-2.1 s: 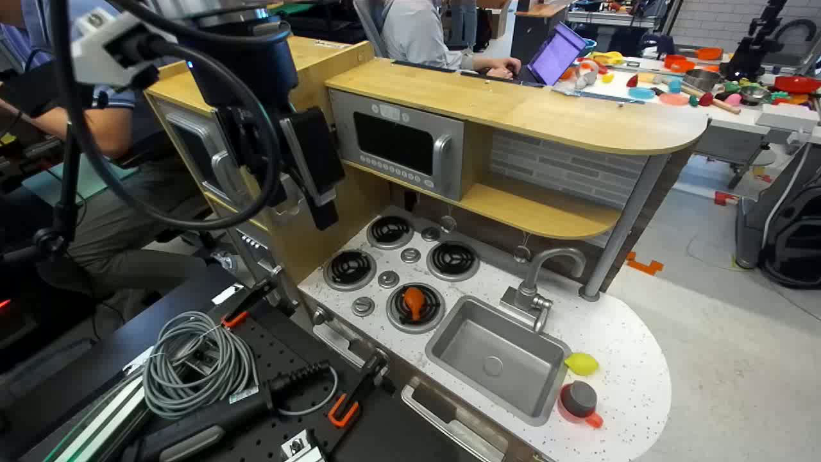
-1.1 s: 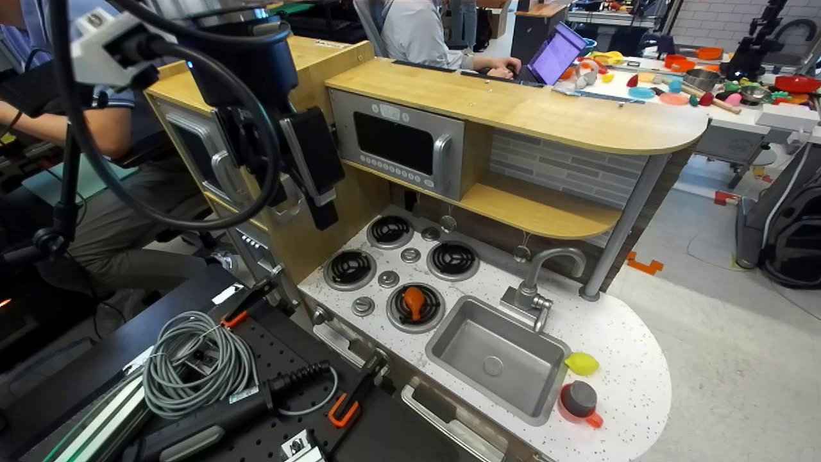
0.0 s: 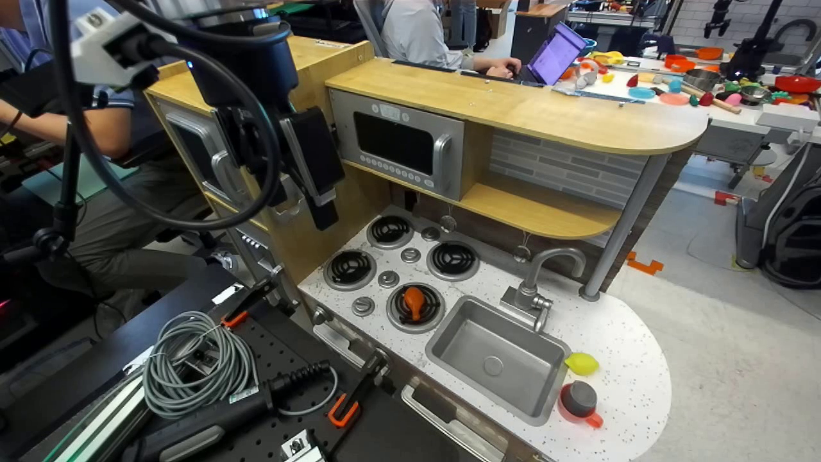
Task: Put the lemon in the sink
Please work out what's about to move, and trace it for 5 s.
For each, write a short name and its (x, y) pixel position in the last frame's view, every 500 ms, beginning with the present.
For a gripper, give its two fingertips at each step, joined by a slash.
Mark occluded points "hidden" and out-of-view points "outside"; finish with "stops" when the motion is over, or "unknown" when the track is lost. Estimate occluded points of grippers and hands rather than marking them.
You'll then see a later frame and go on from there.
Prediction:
gripper: (329, 224)/(282, 205) (329, 224)/(282, 205) (329, 224)/(282, 205) (355, 219)/(304, 200) (428, 279)/(370, 250) (527, 371)/(467, 321) (576, 428)/(522, 368) (613, 431)/(563, 375) (624, 405)/(579, 358) (625, 390)/(582, 350) (632, 388)/(589, 349)

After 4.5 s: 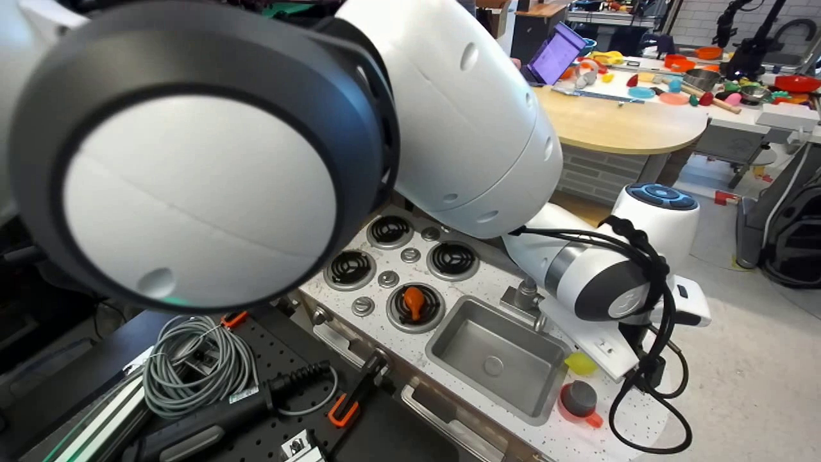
yellow toy lemon: (581, 363) (581, 363) (581, 363) hidden hidden hidden (555, 331) (522, 324) (487, 336) (476, 341) hidden
gripper: (626, 389)/(582, 349) (631, 389)/(588, 350) (614, 388)/(578, 349) (600, 390)/(568, 351) (591, 389)/(569, 360) (579, 374)/(574, 369) (556, 339)/(552, 336) (519, 336)/(515, 334) (487, 357)/(483, 355) (475, 361)/(472, 359) (465, 378)/(461, 376)

